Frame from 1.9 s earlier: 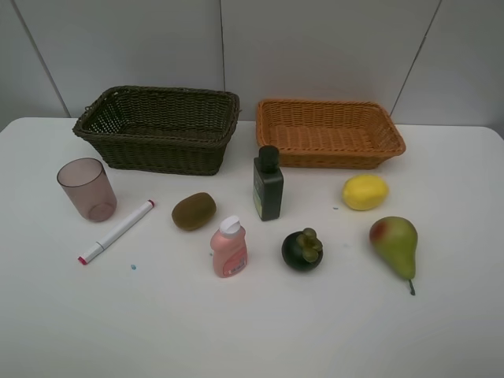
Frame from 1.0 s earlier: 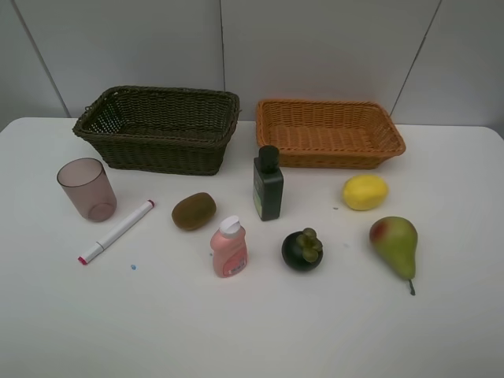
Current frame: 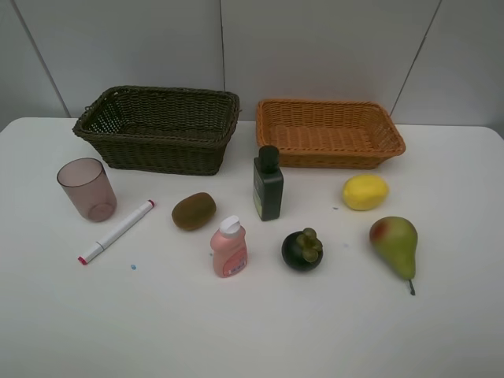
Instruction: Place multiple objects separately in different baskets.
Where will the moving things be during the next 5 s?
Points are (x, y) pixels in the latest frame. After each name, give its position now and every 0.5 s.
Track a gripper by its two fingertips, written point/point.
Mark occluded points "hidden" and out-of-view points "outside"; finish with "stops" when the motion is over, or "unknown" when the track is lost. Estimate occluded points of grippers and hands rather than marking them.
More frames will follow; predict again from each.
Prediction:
green pear: (395, 246) (395, 246) (395, 246) (395, 246) (395, 246) (395, 246) (396, 232) (397, 202) (399, 172) (391, 145) (372, 120)
black gripper: outside outside (457, 190)/(501, 185) (416, 214)/(481, 207) (387, 230)/(444, 219) (374, 249)/(428, 236) (369, 242)/(421, 230) (370, 211)/(422, 199) (370, 179)/(422, 168) (366, 149)/(413, 140) (354, 121)/(392, 116)

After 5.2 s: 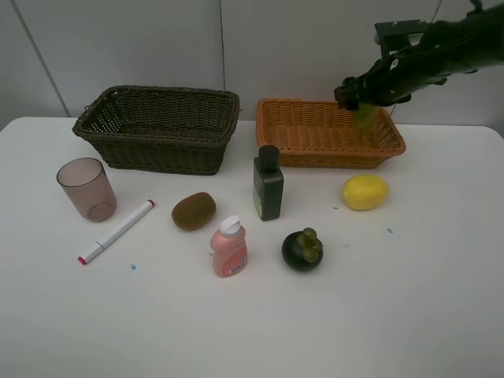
green pear: (363, 109) (354, 118) (345, 124) (333, 127) (322, 127) stops
black gripper: (349, 108)/(382, 104) (343, 117)/(372, 114) (338, 124)/(364, 120) (334, 129)/(363, 125) (338, 124)/(380, 120) (351, 120)/(401, 116) (360, 146)/(412, 140) (353, 169)/(403, 164) (345, 189)/(394, 184) (340, 201)/(388, 196) (340, 204)/(387, 198)

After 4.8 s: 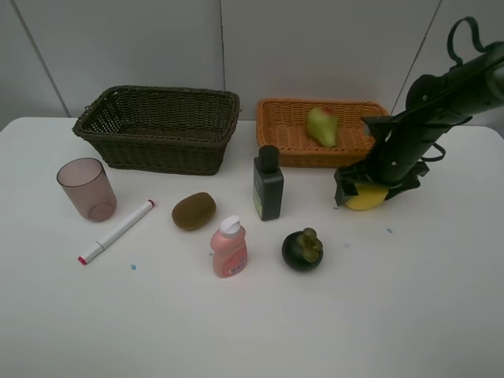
yellow lemon: (366, 193) (366, 193) (371, 173) (381, 130) (372, 98) (371, 111) (367, 126) (366, 127) (357, 134) stops
black gripper: (339, 204)/(387, 198) (340, 204)/(387, 198) (344, 183)/(393, 178) (352, 139)/(405, 135) (346, 107)/(395, 102) (349, 118)/(393, 114) (344, 133)/(389, 130) (343, 134)/(388, 131) (339, 133)/(384, 130) (344, 127)/(390, 125) (339, 131)/(391, 129)

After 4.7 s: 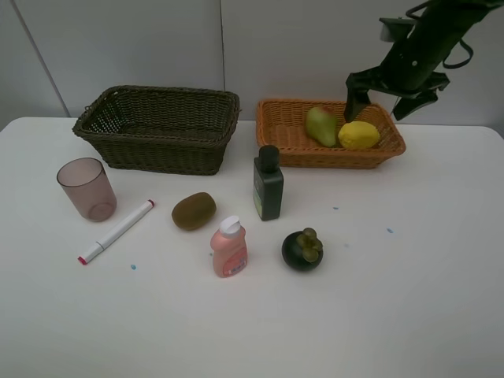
dark mangosteen: (302, 250) (302, 250) (302, 250) (302, 250) (302, 250) (302, 250) (302, 250) (302, 250) (302, 252) (302, 246) (307, 203)
black gripper: (349, 120)/(397, 119) (331, 139)/(387, 137) (316, 192)/(376, 186) (294, 239)/(353, 226) (279, 252)/(336, 237) (276, 261)/(333, 246) (275, 263)/(331, 248) (275, 266)/(329, 251) (280, 267)/(326, 254) (285, 261)/(324, 249) (288, 217)/(331, 206)

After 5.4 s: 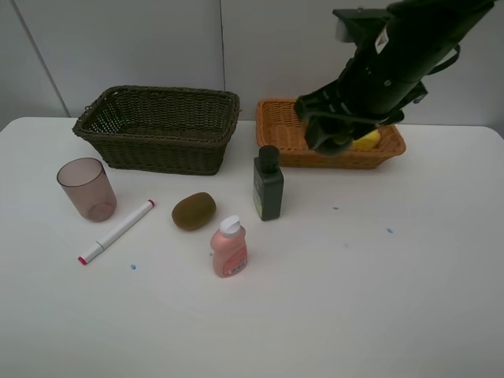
dark mangosteen: (331, 134) (332, 99) (321, 100) (309, 118) (299, 124) (287, 125) (280, 125) (280, 124) (280, 124) (280, 124) hidden
black gripper: (310, 147)/(354, 139) (314, 107)/(353, 104) (306, 106)/(337, 106) (296, 125)/(324, 123) (294, 132)/(325, 130) (293, 133)/(330, 132) (297, 124)/(340, 123) (302, 105)/(353, 102) (281, 113)/(336, 108) (250, 146)/(305, 144) (239, 175)/(291, 169)

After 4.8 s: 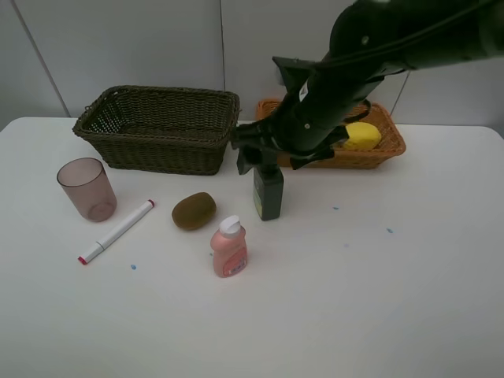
dark green bottle: (268, 184) (268, 184) (268, 184) (268, 184) (273, 183) (276, 158) (271, 103) (250, 65) (222, 65) (207, 91) (207, 107)
black gripper: (241, 173)/(295, 169) (235, 178)/(285, 171) (239, 191)/(287, 180) (251, 188)/(280, 180) (260, 186)/(282, 180) (263, 160)/(285, 154) (260, 102)/(283, 98) (239, 63)/(262, 61) (213, 64)/(233, 64) (198, 91)/(218, 92) (197, 109)/(217, 109)

